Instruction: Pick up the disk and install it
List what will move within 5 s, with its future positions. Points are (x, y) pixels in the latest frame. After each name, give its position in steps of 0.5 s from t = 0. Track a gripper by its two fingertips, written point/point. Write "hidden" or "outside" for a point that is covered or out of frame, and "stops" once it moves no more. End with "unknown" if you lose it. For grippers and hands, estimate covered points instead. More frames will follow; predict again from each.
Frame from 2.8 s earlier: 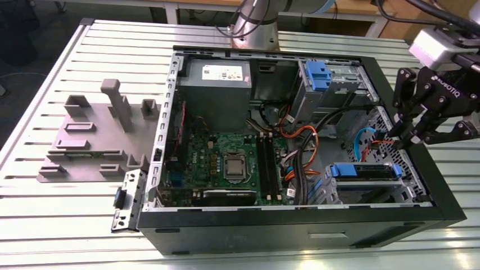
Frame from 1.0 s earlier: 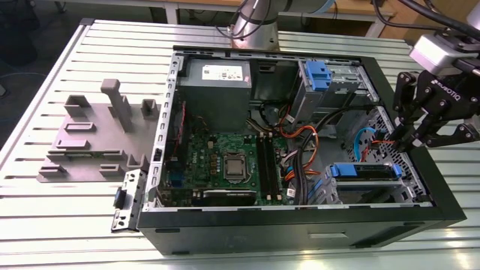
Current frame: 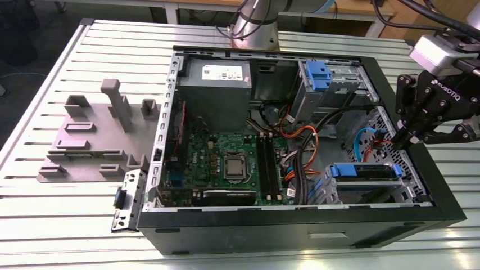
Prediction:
gripper: (399, 142)/(402, 146) (398, 142)/(401, 146) (394, 142)/(397, 146) (392, 142)/(395, 146) (391, 142)/(394, 146) (391, 143)/(394, 147) (391, 144)/(394, 147) (391, 144)/(394, 147) (391, 145)/(394, 148) (391, 146)/(394, 150) (388, 143)/(391, 147)

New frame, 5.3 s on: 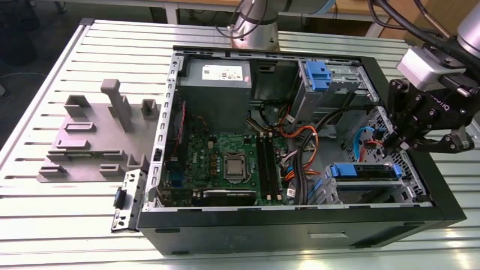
gripper: (389, 146)/(392, 150) (391, 148)/(393, 152) (390, 148)/(393, 152) (389, 149)/(392, 153) (388, 150)/(391, 153) (387, 150)/(390, 154) (387, 150)/(389, 154) (387, 154)/(390, 158) (385, 156)/(388, 160) (384, 157)/(386, 161) (382, 158)/(385, 162)

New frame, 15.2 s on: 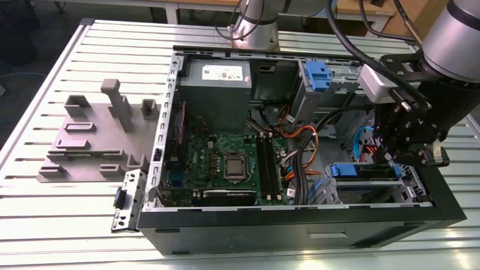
gripper: (380, 160)/(380, 160) (381, 159)/(381, 159) (383, 157)/(383, 157) (385, 153)/(386, 154) (387, 150)/(387, 150) (384, 148)/(384, 149) (381, 148)/(381, 148) (381, 144)/(381, 144) (379, 139)/(380, 139) (379, 133)/(379, 134) (377, 131)/(378, 132)

